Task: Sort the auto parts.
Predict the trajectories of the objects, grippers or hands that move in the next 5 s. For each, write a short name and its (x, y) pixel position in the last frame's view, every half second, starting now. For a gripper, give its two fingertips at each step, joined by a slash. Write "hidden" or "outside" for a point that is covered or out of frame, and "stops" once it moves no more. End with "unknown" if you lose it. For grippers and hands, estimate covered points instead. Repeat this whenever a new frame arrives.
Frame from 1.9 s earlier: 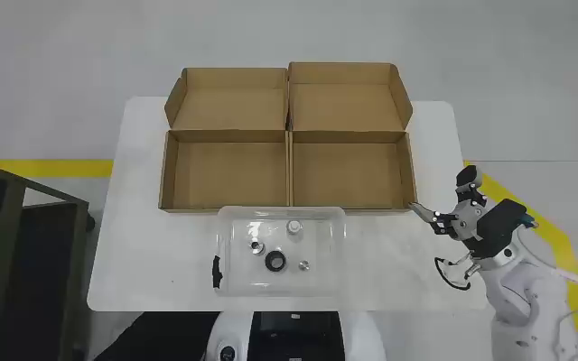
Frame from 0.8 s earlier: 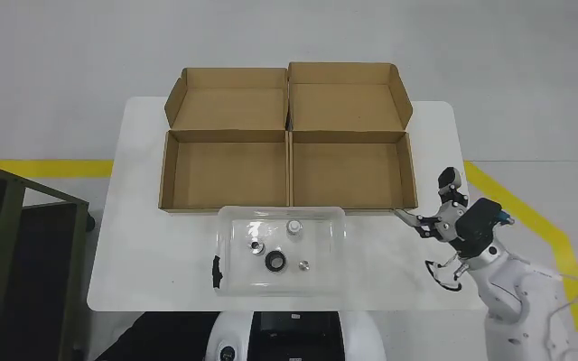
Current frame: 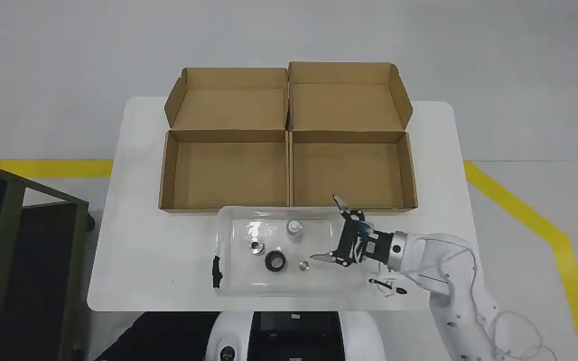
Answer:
white plastic bottle: (294, 229) (294, 229) (294, 229) (294, 229) (294, 229) (291, 234) (284, 240) (305, 218) (349, 189) (344, 180) (330, 167)
robot's right gripper: (311, 260)/(330, 199) (289, 273)/(301, 211) (286, 266)/(296, 215) (285, 252)/(294, 215) (285, 244)/(293, 214) (284, 241)/(288, 222) (272, 255)/(275, 232) (299, 231)/(306, 203) (355, 201)/(364, 173) (334, 188)/(345, 165) (321, 171)/(333, 156)

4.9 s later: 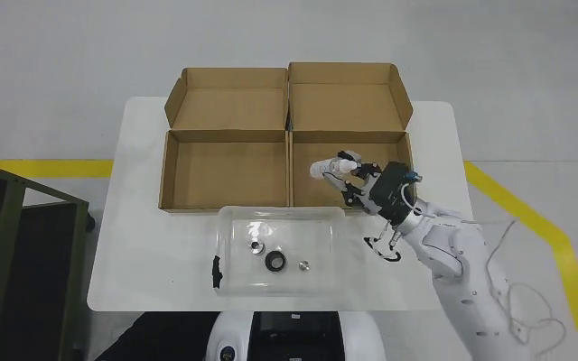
white plastic bottle: (331, 167) (326, 167) (321, 168) stops
robot's right gripper: (324, 172)/(336, 156) (313, 166)/(324, 153) (309, 166)/(319, 155) (304, 175)/(327, 150) (302, 197)/(336, 147) (306, 251)/(328, 190) (306, 275)/(320, 214) (300, 283)/(309, 224) (299, 279)/(303, 236) (301, 271)/(302, 249) (297, 263)/(298, 256)

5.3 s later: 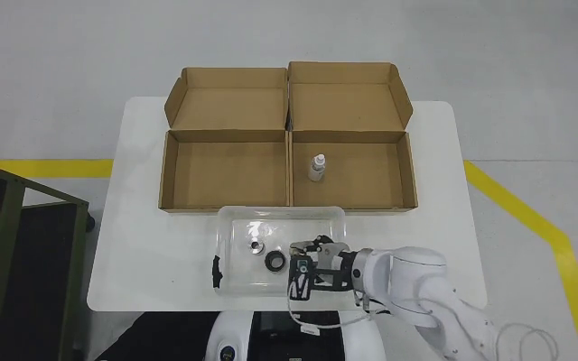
small metal fitting with beige cap: (297, 254) (291, 236) (330, 210) (339, 195) (341, 179) (347, 175) hidden hidden hidden hidden (340, 177)
robot's right gripper: (294, 256)/(295, 249) (285, 239)/(287, 231) (321, 213)/(325, 203) (331, 199)/(336, 191) (336, 182)/(340, 176) (339, 174)/(342, 169) (341, 177)/(344, 173) (338, 180)/(341, 176) (332, 184)/(346, 164) (324, 205)/(337, 178) (300, 249)/(307, 216)

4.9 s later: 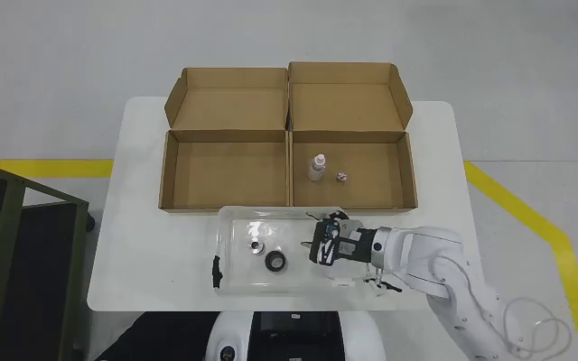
black hollow cylinder: (275, 261) (275, 261) (275, 261) (275, 261) (272, 260) (279, 247) (295, 231) (335, 210) (318, 202) (292, 195) (271, 179)
robot's right gripper: (302, 245)/(310, 212) (293, 271)/(297, 228) (280, 279)/(282, 236) (271, 282)/(272, 240) (268, 273)/(268, 248) (272, 262)/(275, 235) (286, 245)/(292, 216) (332, 223)/(340, 191) (326, 222)/(332, 192) (283, 214)/(291, 186) (262, 190)/(272, 166)

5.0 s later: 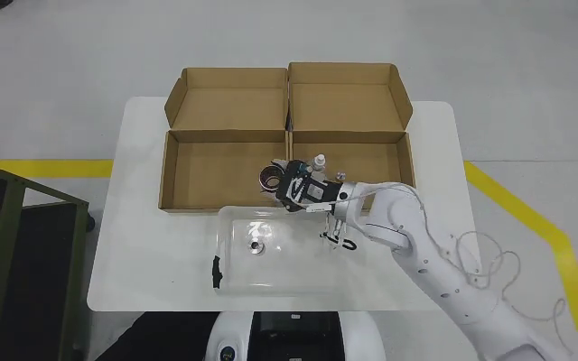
robot's right gripper: (262, 191)/(272, 167) (256, 185)/(265, 164) (255, 189)/(263, 169) (256, 191)/(265, 171) (252, 200)/(268, 161) (241, 224)/(259, 162) (243, 268)/(251, 202) (247, 273)/(252, 219) (251, 265)/(257, 222) (248, 256)/(249, 239) (242, 259)/(243, 240)

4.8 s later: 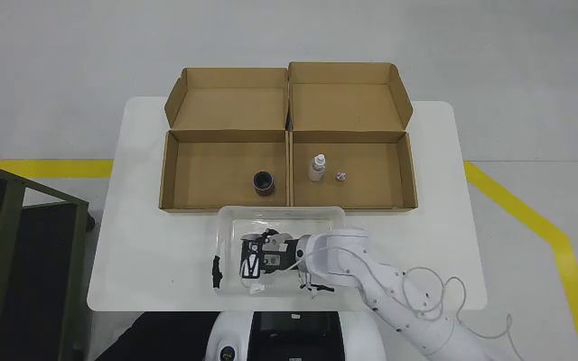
silver metal bushing: hidden (251, 243) (283, 219) (307, 198) (303, 193) hidden hidden hidden hidden hidden hidden
robot's right gripper: (244, 258)/(245, 240) (243, 253)/(246, 231) (266, 230)/(272, 204) (303, 209)/(311, 181) (284, 203)/(292, 178) (245, 194)/(252, 174) (228, 191)/(234, 173) (223, 187)/(229, 171) (223, 188)/(228, 172) (228, 188)/(233, 173) (226, 190)/(233, 169)

